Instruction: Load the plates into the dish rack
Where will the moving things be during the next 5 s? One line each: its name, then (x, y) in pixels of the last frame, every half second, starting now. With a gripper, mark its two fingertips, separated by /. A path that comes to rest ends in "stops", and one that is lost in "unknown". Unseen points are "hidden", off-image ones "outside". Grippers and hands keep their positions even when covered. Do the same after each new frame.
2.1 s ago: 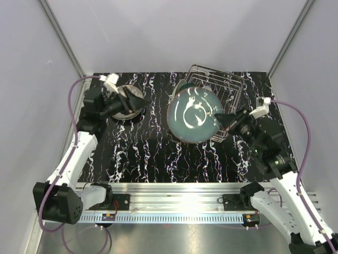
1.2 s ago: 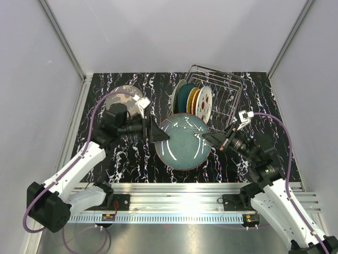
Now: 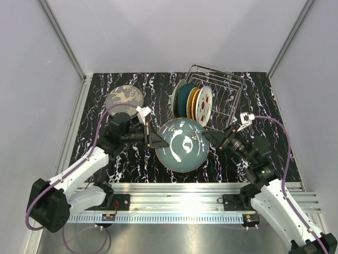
large teal plate with white blossoms: (182, 145) (180, 136) (178, 122) (189, 109) (208, 99) (208, 104) (208, 106) (208, 107) (209, 107) stops
robot's left gripper: (168, 144)/(168, 144) (165, 137)/(165, 137) (164, 126)/(164, 126) (172, 111)/(172, 111) (198, 96)/(199, 96) (198, 102)/(199, 103) (201, 103)/(202, 103) (202, 101)/(202, 101) (201, 104)/(202, 104) (201, 100)/(201, 100) (202, 104)/(203, 104)
robot's right gripper: (203, 133)/(206, 132) (206, 131)/(212, 131) (222, 127)/(232, 128) (243, 128)/(255, 135) (249, 131)/(261, 138) stops

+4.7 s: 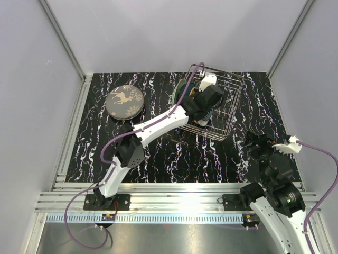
robot's left gripper: (201, 101)/(202, 101) (202, 106)/(205, 106) (201, 105)/(207, 106) (196, 95)/(207, 97) (136, 80)/(151, 78) (88, 106)/(105, 98) (72, 109)/(91, 96) (77, 108)/(96, 96) stops
robot's right gripper: (249, 131)/(260, 139) (248, 131)/(260, 139) (248, 131)/(260, 139) (248, 131)/(259, 139) (239, 130)/(250, 136) (188, 122)/(197, 120) (135, 107)/(146, 104) (134, 103)/(143, 103) (140, 102)/(148, 104) (140, 106)/(143, 106) (143, 106)/(143, 107)

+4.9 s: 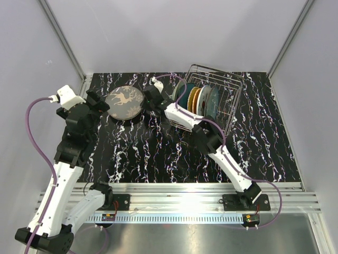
grey reindeer plate: (125, 103) (127, 103) (129, 104) (132, 104) (134, 104) (135, 103) (134, 104) (133, 106) stops
robot's left gripper: (80, 108)/(99, 96) (80, 108)/(99, 96) (83, 108)/(101, 96) (87, 108)/(105, 97) (89, 109)/(106, 99) (98, 115)/(112, 103) (118, 126)/(125, 112) (126, 126)/(130, 112) (125, 125)/(128, 114) (122, 123)/(125, 114) (120, 119)/(122, 115)
robot's right gripper: (142, 106)/(143, 106) (146, 108)/(147, 108) (147, 106)/(147, 106) (151, 102)/(151, 102) (150, 99)/(150, 99) (149, 98)/(149, 98) (149, 98)/(149, 98) (147, 100)/(147, 100) (147, 104)/(147, 104) stops

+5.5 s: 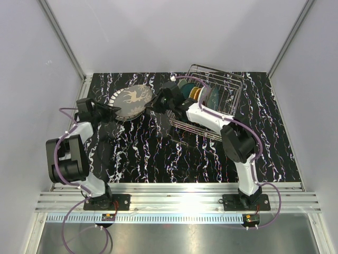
grey reindeer plate: (133, 101) (132, 94) (132, 93) (131, 93) (130, 96) (129, 100) (128, 104) (126, 106) (123, 101) (129, 89) (159, 85)
robot's left gripper: (119, 111)/(120, 108) (117, 102)/(117, 100) (118, 102)/(118, 101) (118, 101)/(118, 100) (118, 103)/(118, 102) (115, 107)/(115, 107) (113, 110)/(113, 109) (111, 110)/(111, 110) (106, 106)/(106, 106) (111, 91)/(111, 90) (132, 84)/(132, 83)
robot's right gripper: (146, 107)/(146, 107) (145, 103)/(145, 103) (145, 104)/(145, 104) (144, 105)/(144, 105) (144, 108)/(144, 108) (140, 108)/(144, 110) (138, 111)/(143, 114) (140, 112)/(146, 116) (144, 110)/(151, 113) (187, 106)/(189, 106) (235, 122)/(235, 122)

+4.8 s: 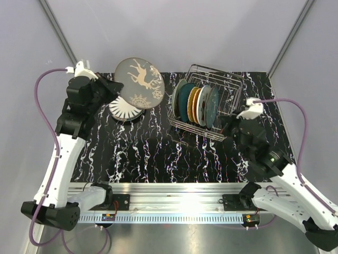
grey reindeer plate: (139, 83) (183, 87) (215, 102) (220, 101) (218, 105) (220, 106) (221, 104) (220, 104) (218, 106) (216, 108) (216, 108)
robot's left gripper: (121, 84)/(122, 84) (165, 81)/(166, 81) (205, 92)/(206, 92) (211, 89)/(212, 89) (212, 94)/(212, 94) (219, 96)/(220, 96) (220, 94)/(220, 94) (219, 92)/(220, 92) (214, 94)/(214, 95) (212, 100)/(213, 101) (208, 85)/(218, 89)
robot's right gripper: (222, 116)/(222, 116) (250, 131)/(250, 131) (254, 133)/(254, 133) (252, 134)/(252, 134) stops

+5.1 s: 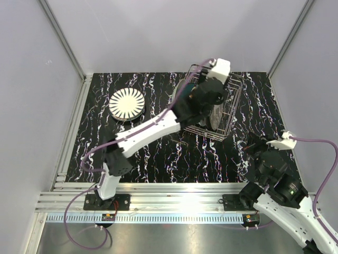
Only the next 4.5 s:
white plate with dark radial stripes: (127, 104) (127, 104) (127, 104) (127, 104) (127, 104) (127, 104) (126, 105) (127, 107) (130, 108) (133, 110)
white plate with blue rim: (127, 106) (127, 106) (127, 106) (127, 106) (127, 106) (127, 106) (127, 107) (126, 109) (127, 111) (127, 113)
robot's left gripper: (206, 79)/(218, 83) (123, 70)/(137, 66) (97, 99)/(113, 93) (86, 107)/(103, 97) (83, 107)/(100, 97) (85, 108)/(102, 98) (87, 108)/(104, 98) (87, 108)/(104, 98) (87, 108)/(104, 98) (94, 108)/(111, 98)
robot's right gripper: (250, 132)/(250, 132) (238, 128)/(241, 129) (212, 123)/(216, 122) (155, 100)/(160, 98) (135, 94)/(140, 93) (140, 106)/(145, 105) (143, 108)/(144, 108) (145, 109)/(145, 109) (149, 107)/(149, 107) (149, 102)/(149, 102)

